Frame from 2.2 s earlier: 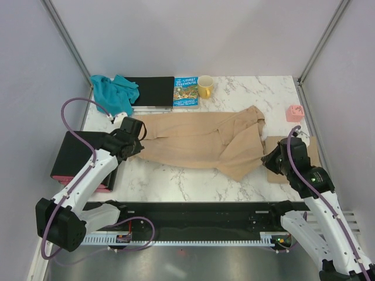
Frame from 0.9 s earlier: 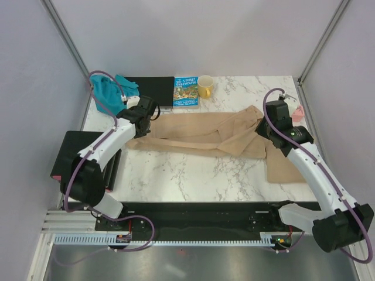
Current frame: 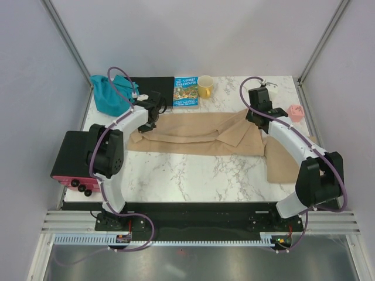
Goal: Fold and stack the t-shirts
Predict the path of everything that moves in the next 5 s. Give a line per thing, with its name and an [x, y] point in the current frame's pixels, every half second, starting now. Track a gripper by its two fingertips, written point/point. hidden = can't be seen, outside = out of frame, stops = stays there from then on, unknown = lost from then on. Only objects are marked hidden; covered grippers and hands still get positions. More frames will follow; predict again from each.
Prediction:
tan t-shirt: [197, 133] [197, 133] [196, 133] [196, 133] [196, 133] [197, 133] [198, 133] [200, 135] [205, 139] [208, 143] [209, 146]
robot's left gripper: [142, 131]/[142, 131] [140, 131]/[141, 130] [136, 125]/[141, 123] [140, 118]/[146, 116] [158, 133]/[163, 131] [161, 140]/[161, 140] [162, 141]/[162, 141] [175, 151]/[175, 151] [182, 162]/[182, 162] [191, 171]/[191, 171] [198, 174]/[198, 174]
robot's right gripper: [254, 116]/[254, 116] [252, 116]/[252, 116] [247, 108]/[248, 108] [247, 100]/[251, 101] [248, 119]/[252, 120] [242, 136]/[245, 137] [242, 137]/[242, 137] [241, 128]/[241, 128] [246, 114]/[246, 114] [243, 111]/[243, 111] [239, 106]/[239, 106]

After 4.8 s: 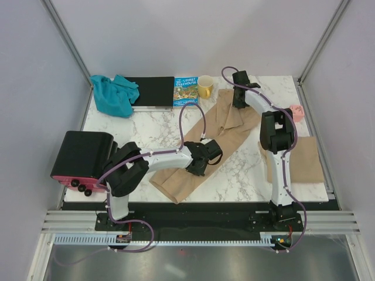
tan t-shirt: [209, 145] [210, 148] [210, 148] [210, 148] [211, 146] [217, 149] [216, 150] stops
robot's left gripper: [196, 173]/[196, 173] [194, 168]/[196, 169] [177, 152]/[178, 153] [177, 165]/[177, 165] [182, 166]/[182, 166] [195, 172]/[195, 172] [195, 173]/[196, 174] [188, 174]/[189, 174] stops
robot's right gripper: [240, 107]/[240, 107] [241, 103]/[245, 104] [247, 107]/[251, 108] [249, 118]/[249, 118] [246, 111]/[246, 111] [251, 111]/[253, 111] [248, 99]/[254, 101] [240, 113]/[247, 115] [239, 121]/[240, 121] [225, 120]/[225, 120] [216, 116]/[220, 116]

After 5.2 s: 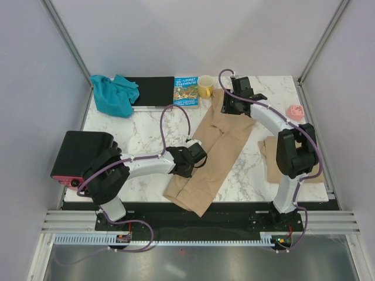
robot's left gripper: [183, 172]/[185, 172] [188, 168]/[189, 168] [195, 177]/[195, 177] [197, 178]/[197, 178] [197, 178]/[197, 178] [196, 178]/[196, 178] [193, 172]/[194, 172] [202, 175]/[202, 175] [202, 181]/[202, 181] stops
robot's right gripper: [223, 111]/[228, 111] [244, 115]/[248, 116] [252, 116]/[255, 117] [255, 114]/[255, 114] [259, 112]/[259, 112] [257, 109]/[258, 110] [266, 88]/[267, 89] [261, 110]/[261, 110] [259, 113]/[259, 113] [259, 110]/[259, 110] [258, 109]/[258, 109]

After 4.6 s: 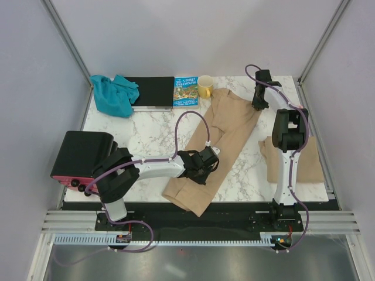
tan t-shirt: [214, 150] [214, 150] [214, 150] [217, 150] [221, 151] [228, 152] [229, 151] [229, 150] [227, 143] [225, 138] [225, 137]
robot's left gripper: [203, 182]/[203, 182] [199, 185]/[199, 185] [182, 157]/[184, 157] [182, 174]/[182, 174] [190, 179]/[190, 179] [201, 183]/[201, 183] [208, 177]/[208, 177] [202, 175]/[202, 175] [199, 170]/[199, 170] [196, 163]/[199, 164] [190, 154]/[194, 154]
robot's right gripper: [259, 110]/[259, 110] [259, 108]/[260, 109] [250, 96]/[252, 96] [241, 107]/[241, 107] [246, 102]/[246, 102] [249, 103]/[250, 103] [253, 104]/[256, 105] [250, 116]/[250, 116] [248, 110]/[248, 110] [246, 105]/[249, 106] [246, 97]/[252, 99]

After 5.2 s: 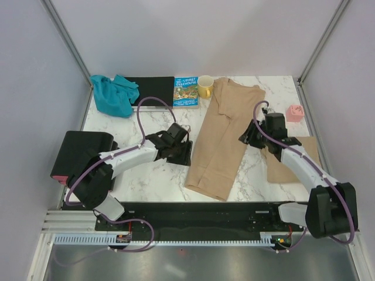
tan t-shirt: [225, 137] [225, 137] [225, 137] [225, 137] [225, 137] [225, 137] [225, 137] [226, 132] [229, 118] [231, 112] [231, 113]
robot's left gripper: [180, 162]/[190, 164] [185, 170]/[194, 170] [184, 176]/[192, 177] [184, 176]/[192, 177] [182, 178]/[191, 178] [189, 178]/[191, 178] [188, 180]/[188, 180] [192, 169]/[192, 169] [200, 145]/[200, 145] [203, 124]/[203, 124] [213, 112]/[213, 112]
robot's right gripper: [239, 138]/[246, 140] [232, 166]/[237, 168] [227, 181]/[232, 184] [227, 190]/[233, 192] [220, 190]/[226, 193] [220, 191]/[223, 193] [222, 193]/[222, 193] [220, 181]/[220, 181] [220, 152]/[220, 152] [229, 134]/[229, 134] [235, 123]/[235, 123]

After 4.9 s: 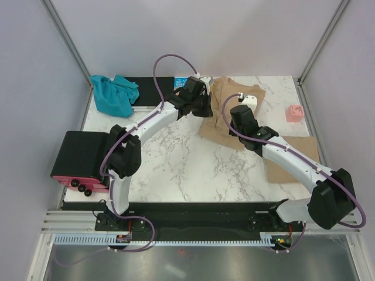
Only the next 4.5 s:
robot's left gripper: [212, 115]/[212, 115] [214, 100]/[214, 100] [215, 103]/[215, 103] [204, 123]/[204, 123] [214, 101]/[214, 101] [214, 112]/[214, 112] [215, 109]/[215, 109] [210, 110]/[215, 111] [206, 106]/[214, 107] [214, 125]/[214, 125]
robot's right gripper: [234, 125]/[234, 125] [240, 114]/[240, 114] [239, 115]/[239, 115] [241, 125]/[241, 125] [241, 120]/[241, 120] [243, 124]/[243, 124] [244, 124]/[244, 124] [242, 120]/[245, 120] [246, 113]/[252, 114] [238, 119]/[243, 119]

